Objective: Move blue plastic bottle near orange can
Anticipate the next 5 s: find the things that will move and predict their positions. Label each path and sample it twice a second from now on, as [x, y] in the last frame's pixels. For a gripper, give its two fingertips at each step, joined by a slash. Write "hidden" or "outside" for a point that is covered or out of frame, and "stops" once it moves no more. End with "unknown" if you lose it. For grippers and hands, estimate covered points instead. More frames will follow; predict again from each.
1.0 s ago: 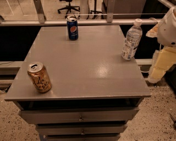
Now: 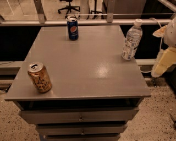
clear plastic water bottle: [132, 41] [132, 41] [132, 41] [132, 41] [132, 41] [132, 41] [132, 40] [134, 33] [137, 26] [120, 28] [103, 32]
robot gripper with yellow fingers: [154, 75]/[154, 34] [152, 69]/[156, 32] [147, 63]/[156, 32] [140, 58]/[151, 32] [134, 53]/[146, 31] [128, 49]/[138, 31] [125, 44]/[131, 35] [127, 38]/[134, 29] [130, 31]/[136, 22] [114, 34]/[120, 24] [97, 37]/[104, 28]

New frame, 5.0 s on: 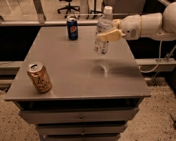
clear plastic water bottle: [103, 32] [94, 38] [90, 42] [85, 42] [73, 45] [67, 50] [60, 55] [55, 59] [52, 62] [52, 64] [53, 66]
orange LaCroix can: [40, 77] [40, 77] [40, 77] [40, 77] [40, 77] [40, 77] [40, 77] [39, 78] [37, 78] [36, 79] [36, 79]
robot gripper with yellow fingers: [97, 37]/[104, 28] [88, 43]/[95, 33] [84, 46]/[91, 36] [79, 47]/[85, 36] [68, 51]/[72, 40] [61, 57]/[65, 45] [55, 62]/[58, 50] [49, 67]/[53, 54] [47, 70]/[50, 57] [53, 78]/[48, 52] [61, 83]/[49, 45]

